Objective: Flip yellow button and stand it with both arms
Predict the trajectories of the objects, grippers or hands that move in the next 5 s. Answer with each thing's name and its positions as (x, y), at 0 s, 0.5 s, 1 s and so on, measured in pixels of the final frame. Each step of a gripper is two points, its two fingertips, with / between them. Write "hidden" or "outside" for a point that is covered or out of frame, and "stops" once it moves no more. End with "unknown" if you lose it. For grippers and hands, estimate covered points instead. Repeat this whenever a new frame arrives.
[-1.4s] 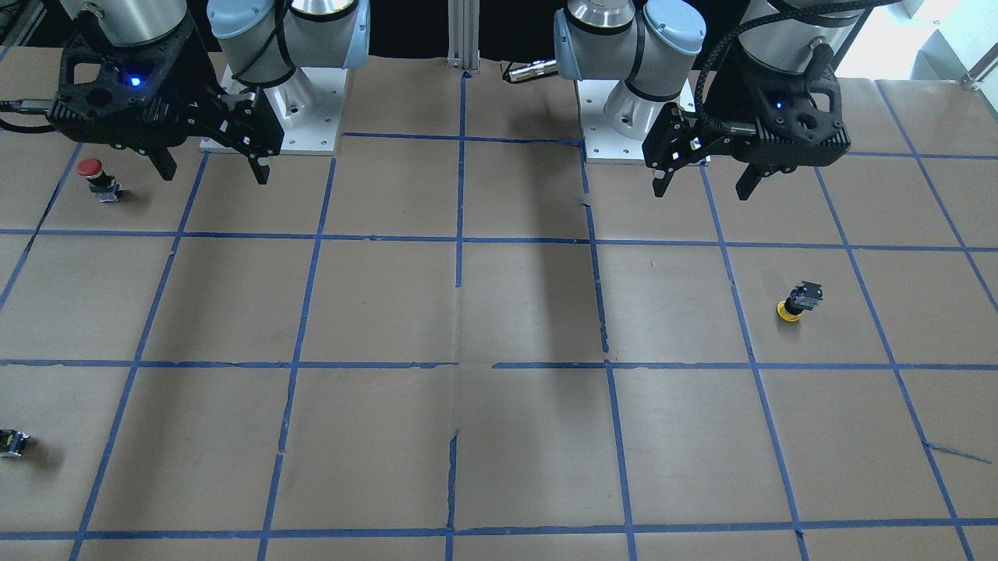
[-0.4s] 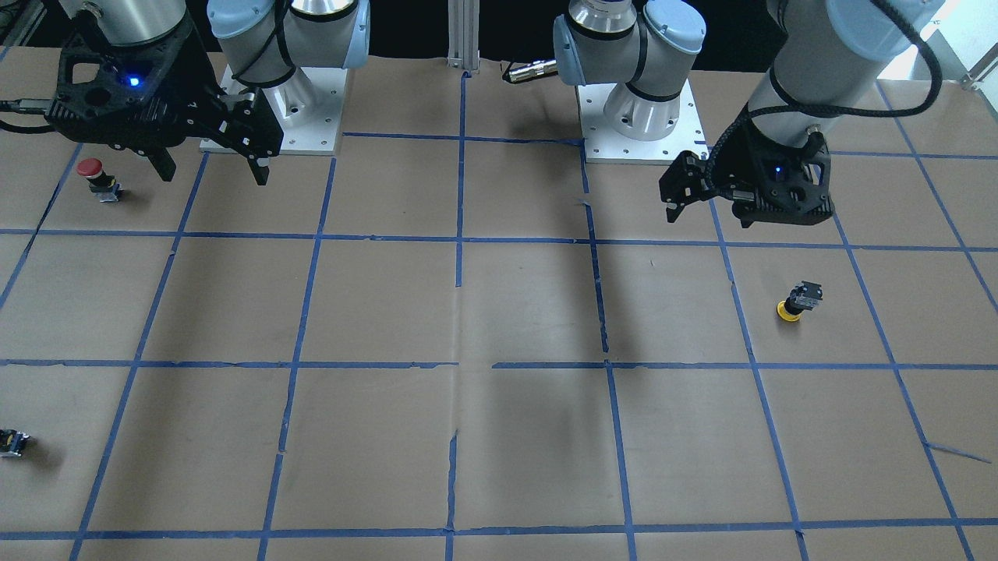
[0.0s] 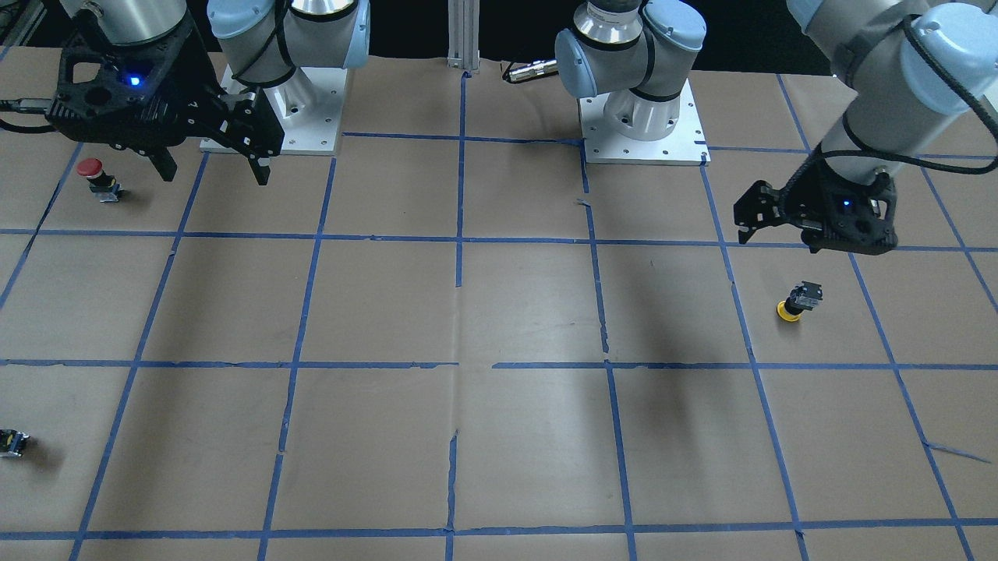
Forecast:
yellow push button: (800, 301) (800, 301) (800, 301) (800, 301) (798, 300) (797, 299) (728, 290) (644, 278) (556, 240) (464, 175) (433, 149)
robot's left gripper: (803, 247)/(739, 239) (857, 276)/(799, 265) (843, 298)/(789, 283) (836, 306)/(784, 290) (831, 308)/(784, 294) (809, 301)/(785, 294) (789, 295)/(767, 288) (682, 284)/(661, 272) (557, 253)/(542, 234) (465, 179)/(455, 152) (443, 157)/(438, 129)
robot's right gripper: (261, 182)/(175, 177) (261, 182)/(175, 177) (261, 182)/(175, 177) (260, 182)/(174, 178) (260, 182)/(174, 178) (258, 184)/(172, 179) (251, 188)/(165, 181) (233, 194)/(148, 186) (189, 195)/(114, 184) (211, 166)/(167, 159) (211, 125)/(213, 118)

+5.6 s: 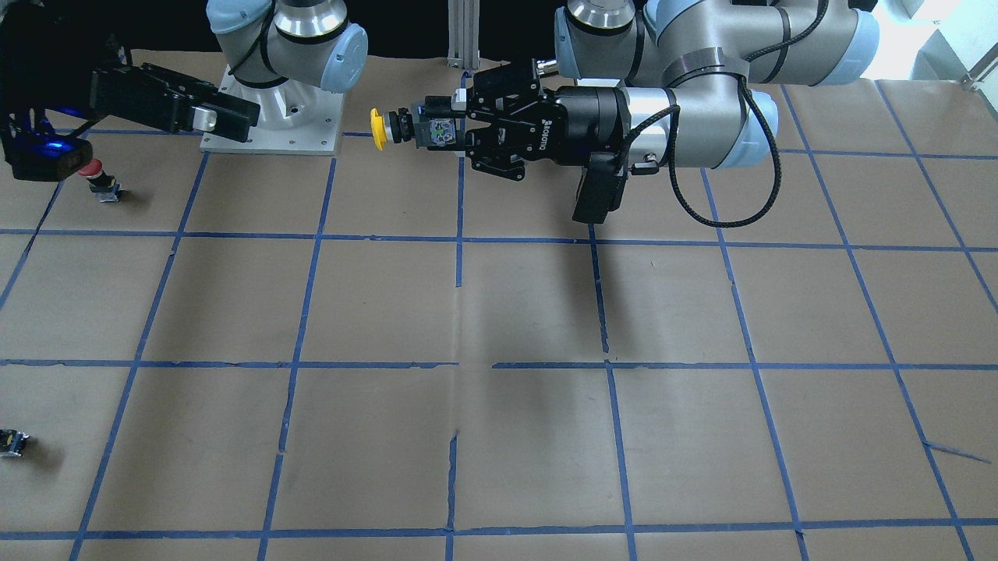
yellow push button: (418, 129) (414, 127) (414, 127) (413, 125) (413, 123) (381, 137) (327, 159) (254, 189) (184, 215) (128, 228) (72, 242)
robot's left gripper: (425, 136)/(423, 108) (422, 135)/(420, 106) (421, 133)/(419, 104) (420, 130)/(419, 100) (420, 130)/(419, 100) (430, 144)/(429, 82) (448, 157)/(436, 97) (503, 211)/(467, 170) (615, 264)/(558, 248) (704, 237)/(633, 236) (712, 218)/(640, 218)
robot's right gripper: (250, 131)/(260, 117) (340, 125)/(335, 110) (394, 115)/(379, 104) (401, 114)/(388, 105) (403, 113)/(395, 108) (388, 119)/(381, 114) (304, 160)/(296, 156) (246, 175)/(226, 178) (188, 212)/(162, 222) (118, 233)/(94, 248) (67, 232)/(48, 253)

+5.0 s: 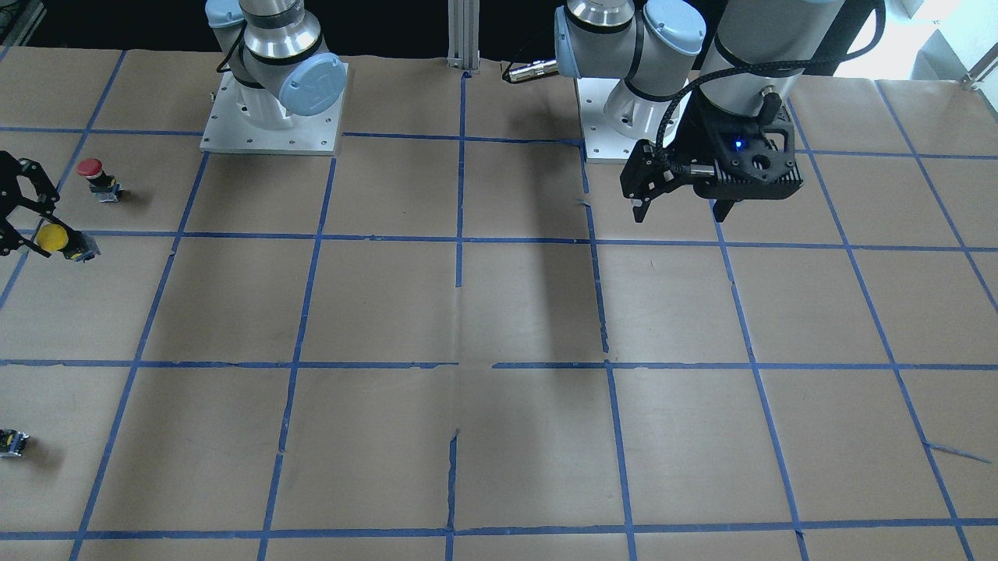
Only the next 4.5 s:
yellow push button: (67, 243) (44, 255) (57, 283) (61, 284) stops
robot's right gripper: (63, 233)/(45, 254) (35, 260)/(27, 280) (47, 275)/(46, 293) (43, 264)/(36, 304) outside outside outside (101, 235)/(29, 303) (231, 228)/(152, 282) (285, 226)/(196, 248)

